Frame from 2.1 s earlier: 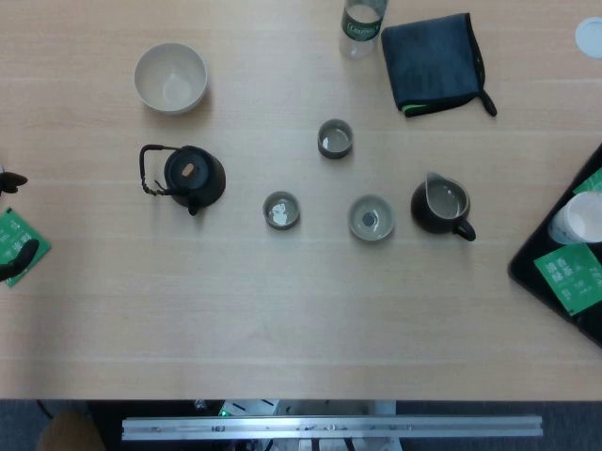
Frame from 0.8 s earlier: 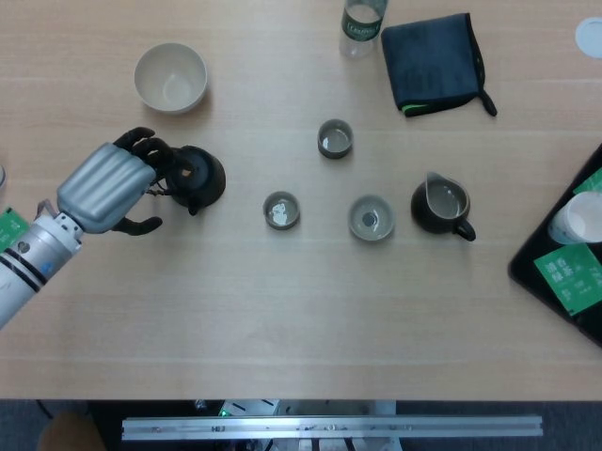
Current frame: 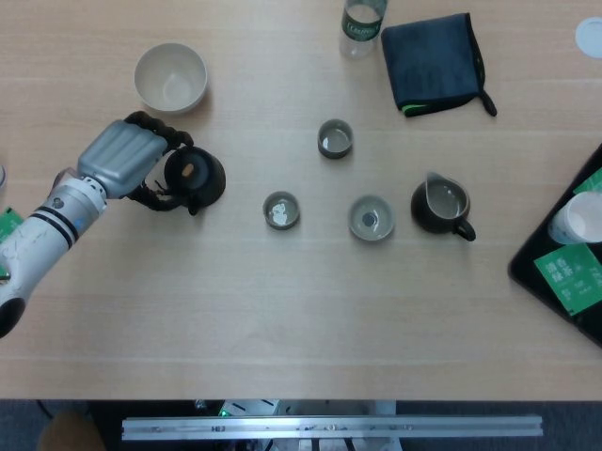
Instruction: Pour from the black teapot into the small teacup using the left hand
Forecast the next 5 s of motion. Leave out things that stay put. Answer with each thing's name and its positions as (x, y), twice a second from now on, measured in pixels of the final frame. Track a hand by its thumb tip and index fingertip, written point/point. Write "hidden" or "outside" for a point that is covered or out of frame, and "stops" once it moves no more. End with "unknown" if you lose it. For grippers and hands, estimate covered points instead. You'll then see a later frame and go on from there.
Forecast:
black teapot: (191, 177) (185, 178) (174, 182) (173, 192) (177, 195) (177, 195) (178, 188) (179, 181) stops
left robot hand: (177, 202)/(191, 146) (159, 203)/(167, 149) (137, 226)/(143, 171) (137, 254)/(145, 196) (136, 233)/(169, 166) (162, 236)/(197, 162) (165, 219)/(193, 142) (160, 189)/(185, 105) (158, 175)/(181, 97) (162, 178)/(180, 115) (175, 178)/(186, 115)

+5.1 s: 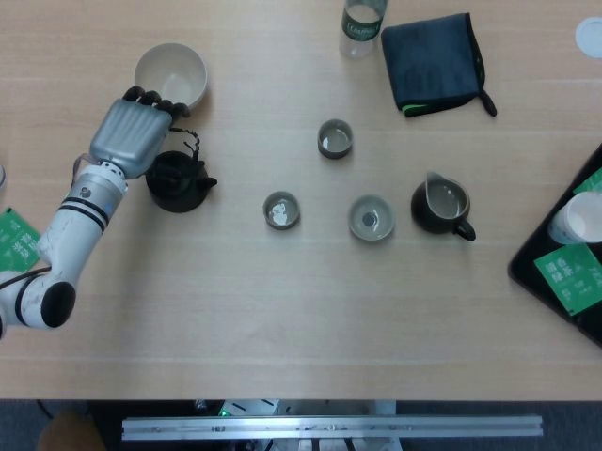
black teapot: (179, 177) (178, 179) (177, 186) (177, 192) stops
left robot hand: (177, 178)/(187, 115) (175, 182)/(180, 125) (177, 188)/(179, 139) (179, 196)/(179, 150) (186, 203)/(182, 160) (200, 206)/(187, 168) (210, 205)/(189, 171) (216, 208)/(192, 174) (217, 210)/(189, 181) (214, 214)/(186, 186) (204, 221)/(177, 194)

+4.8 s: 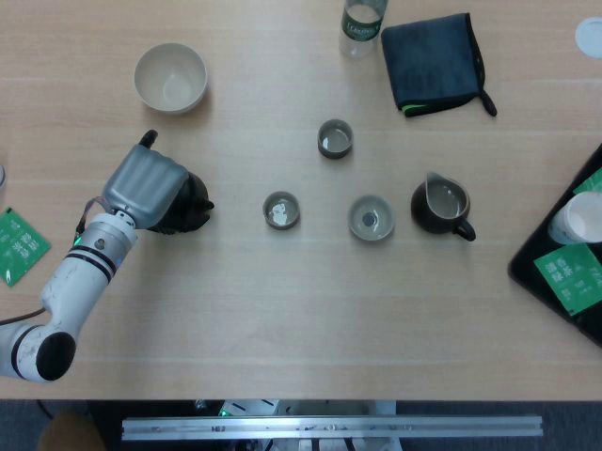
left robot hand: (207, 216)/(179, 191) (198, 229)/(174, 200) (181, 240)/(170, 206) (175, 228)/(170, 200) (174, 217)/(182, 185) (180, 207)/(200, 174) (188, 198)/(214, 165) (193, 191)/(223, 154) (191, 189)/(226, 143) (183, 185)/(212, 137) (171, 186)/(190, 140)

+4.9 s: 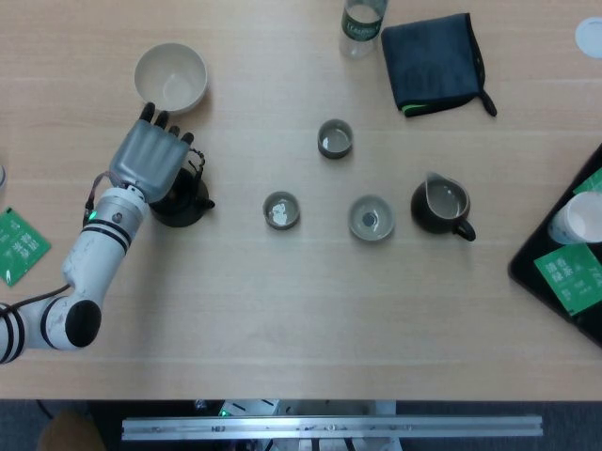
black teapot: (179, 192) (178, 198) (177, 202) (177, 204) (178, 203) (176, 201) (165, 192) (153, 185) (162, 180) (182, 180) (201, 179)
left robot hand: (170, 185)/(190, 138) (175, 192)/(190, 149) (181, 197)/(191, 161) (188, 199)/(192, 173) (200, 204)/(191, 178) (208, 205)/(186, 175) (208, 187)/(168, 166) (195, 171)/(153, 158) (188, 167)/(157, 153) (201, 168)/(178, 155) (222, 171)/(204, 161)

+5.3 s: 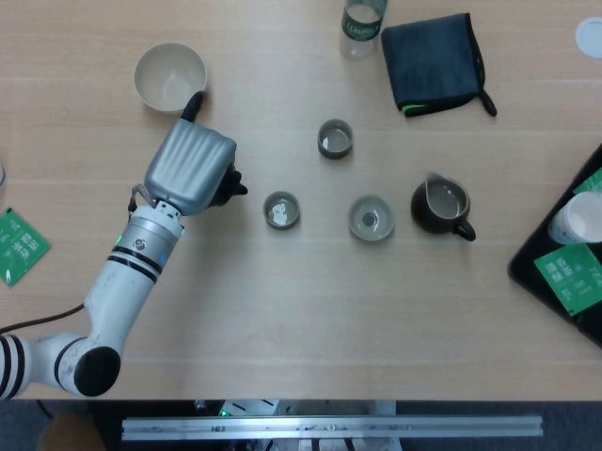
black teapot: (210, 178) (221, 178) (231, 178) (239, 177) (242, 176) (244, 177) (246, 179) (247, 179) (247, 177) (243, 177) (216, 164)
left robot hand: (238, 175)/(220, 166) (250, 177)/(232, 168) (264, 179)/(246, 173) (277, 183)/(259, 179) (280, 188)/(264, 184) (280, 191)/(265, 188) (281, 195)/(267, 193) (283, 197)/(269, 195) (283, 193)/(268, 192) (279, 185)/(260, 180) (244, 161)/(222, 154)

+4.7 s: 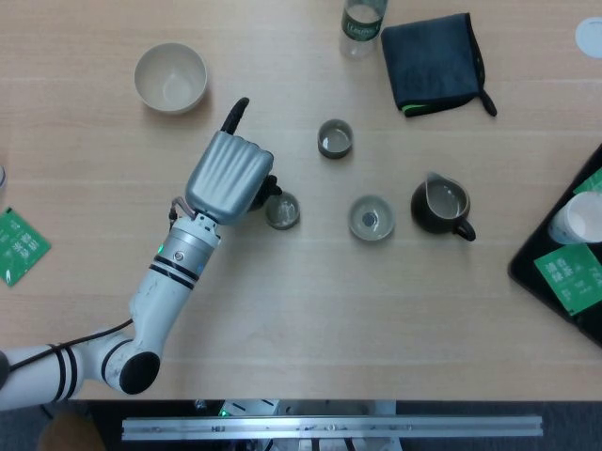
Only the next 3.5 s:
black teapot: (240, 179) (200, 154) (164, 163) (157, 172) (157, 173) (162, 175) stops
left robot hand: (275, 179)/(254, 174) (224, 149)/(200, 140) (182, 159)/(158, 146) (174, 169)/(151, 157) (172, 172)/(151, 160) (165, 179)/(164, 165) (154, 173)/(168, 114) (94, 148)/(86, 100)

